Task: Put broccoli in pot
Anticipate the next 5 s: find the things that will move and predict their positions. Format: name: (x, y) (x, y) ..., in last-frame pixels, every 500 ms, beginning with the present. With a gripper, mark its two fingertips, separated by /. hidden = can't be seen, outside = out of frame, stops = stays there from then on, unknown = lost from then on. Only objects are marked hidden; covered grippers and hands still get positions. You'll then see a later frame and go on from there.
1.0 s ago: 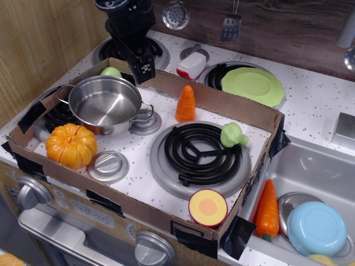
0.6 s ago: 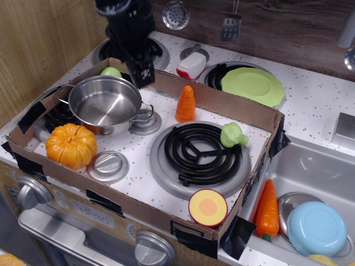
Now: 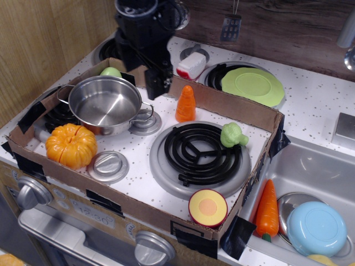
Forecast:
green toy broccoli: (234, 135) (234, 135) (234, 135) (234, 135) (234, 135) (233, 135) (232, 135) (225, 131) (218, 120) (173, 99) (124, 85)
black robot gripper: (130, 70)/(152, 99) (161, 74)/(192, 99) (181, 95)/(215, 119) (195, 115)/(233, 137) (207, 115)/(241, 136) (210, 126)/(241, 147) (214, 130)/(240, 149) (213, 132)/(233, 145) (203, 118)/(226, 135) (160, 97)/(181, 115) (112, 84)/(133, 102)

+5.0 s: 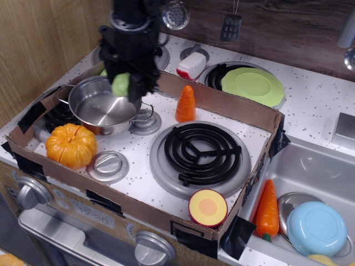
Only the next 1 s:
green toy broccoli: (124, 85) (103, 92) (114, 113)
black robot gripper: (112, 84)/(133, 102) (89, 85)/(109, 105) (93, 79)/(115, 103)

